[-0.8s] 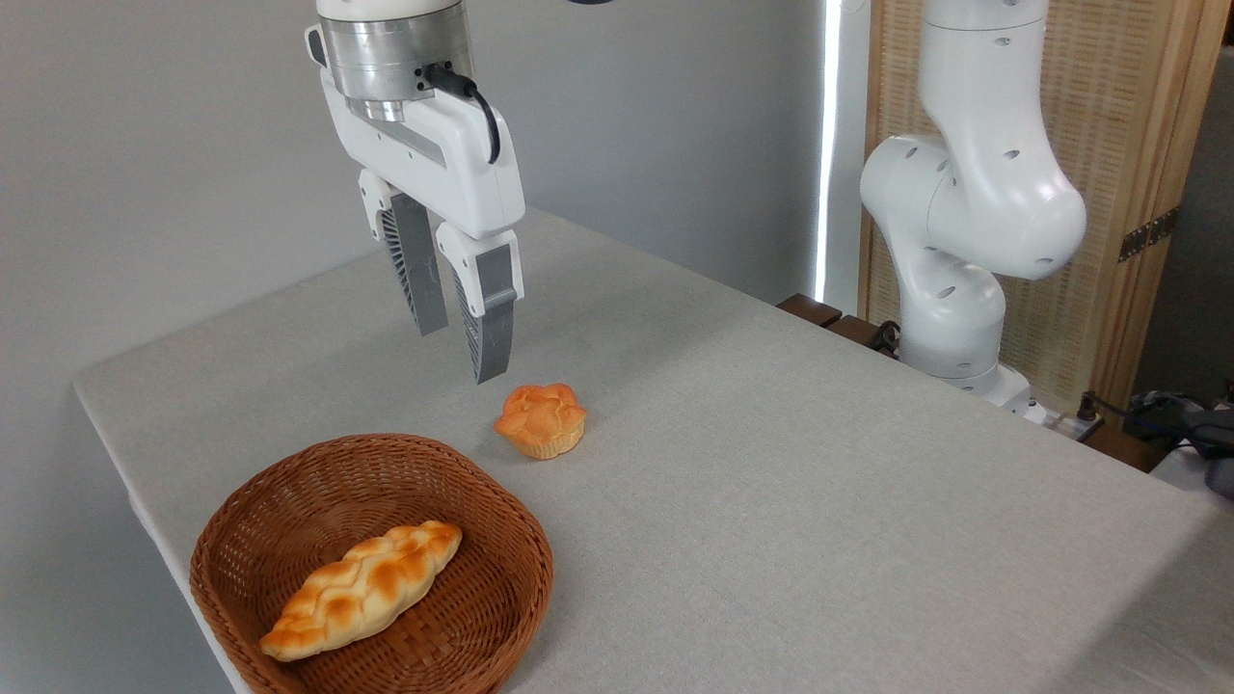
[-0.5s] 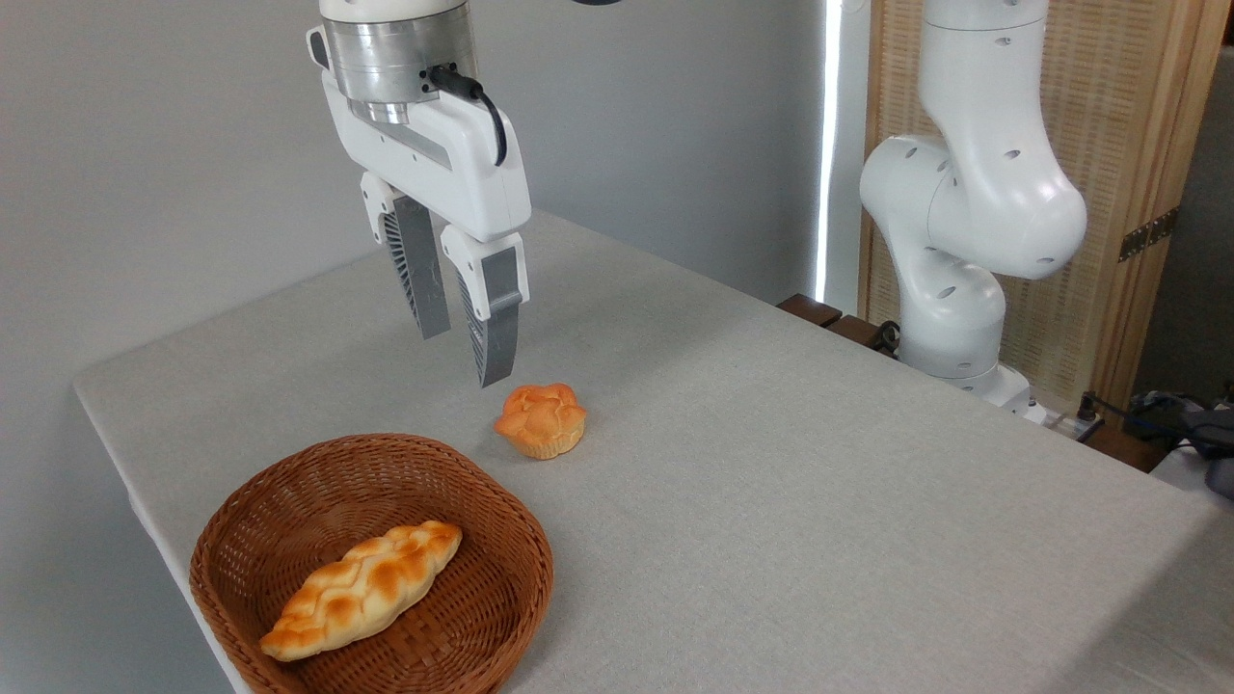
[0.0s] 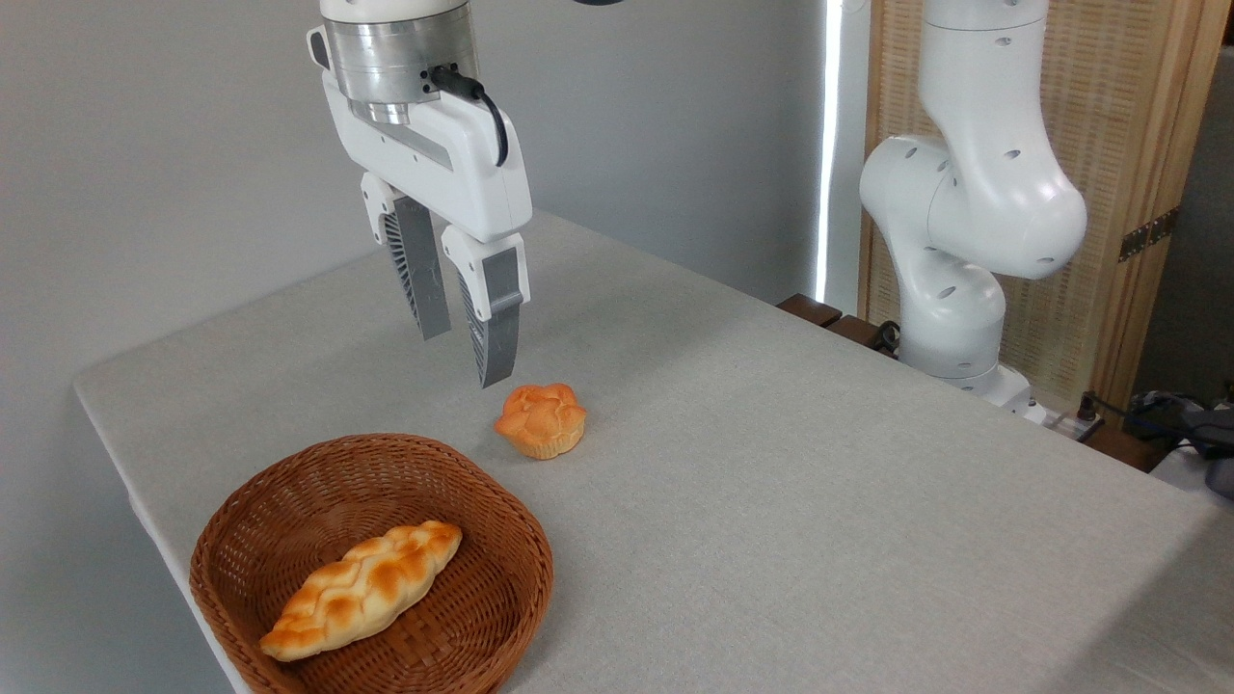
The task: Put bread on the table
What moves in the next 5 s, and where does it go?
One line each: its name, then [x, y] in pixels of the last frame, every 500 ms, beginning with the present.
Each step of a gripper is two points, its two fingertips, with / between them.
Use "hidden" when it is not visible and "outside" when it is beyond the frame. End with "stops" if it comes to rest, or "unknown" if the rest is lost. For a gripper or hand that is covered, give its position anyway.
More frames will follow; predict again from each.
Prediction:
white robot gripper with gray fingers: [436, 335]/[496, 382] [434, 335]/[493, 383] [420, 342]/[479, 391] [363, 408]/[417, 463] [322, 489]/[370, 548] [330, 535]/[387, 590] [332, 556]/[392, 611] [330, 559]/[392, 617] [333, 561]/[393, 616] [341, 563]/[391, 614] [349, 565]/[389, 611]

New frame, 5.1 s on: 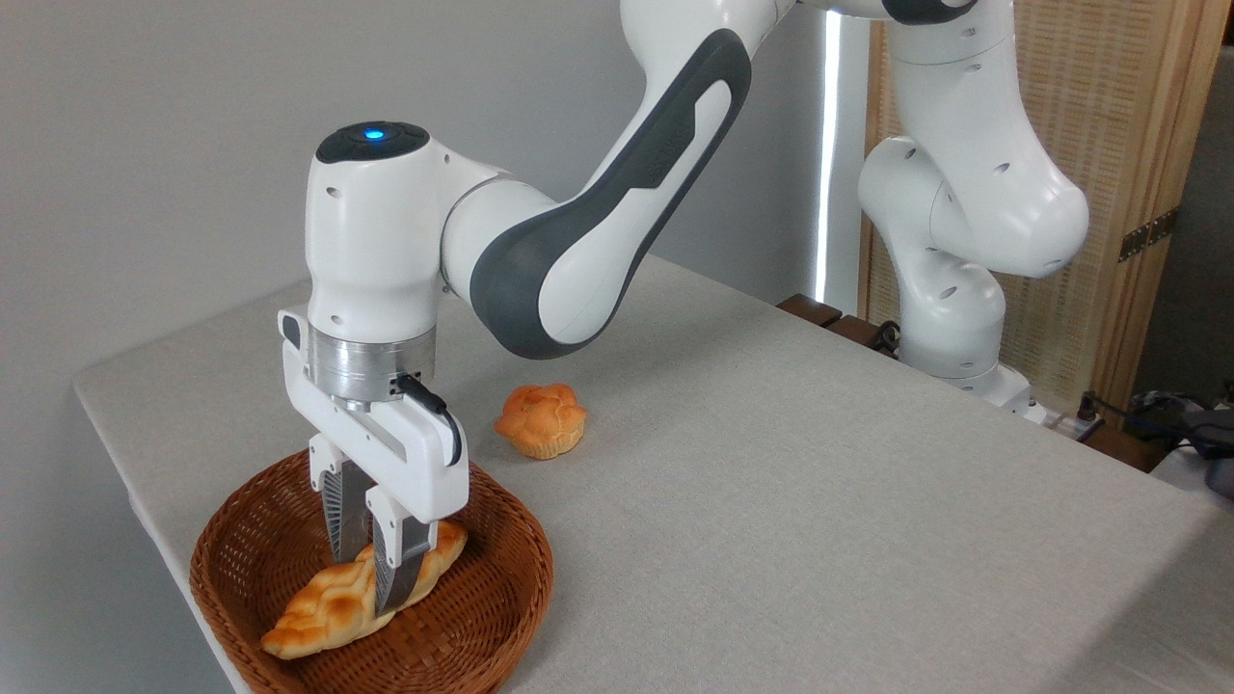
long braided bread loaf: [364, 590] [374, 582] [357, 499] [453, 454] [583, 439] [643, 443] [648, 454] [657, 469] stops
white robot gripper with gray fingers: [349, 565]/[389, 611] [364, 559]/[401, 596] [343, 467]/[384, 509] [437, 422]/[477, 464] [565, 411]/[606, 451] [622, 416]/[665, 456] [617, 415]/[670, 463] [594, 404]/[657, 458] [492, 353]/[557, 411] [435, 326]/[498, 383] [436, 330]/[500, 382]

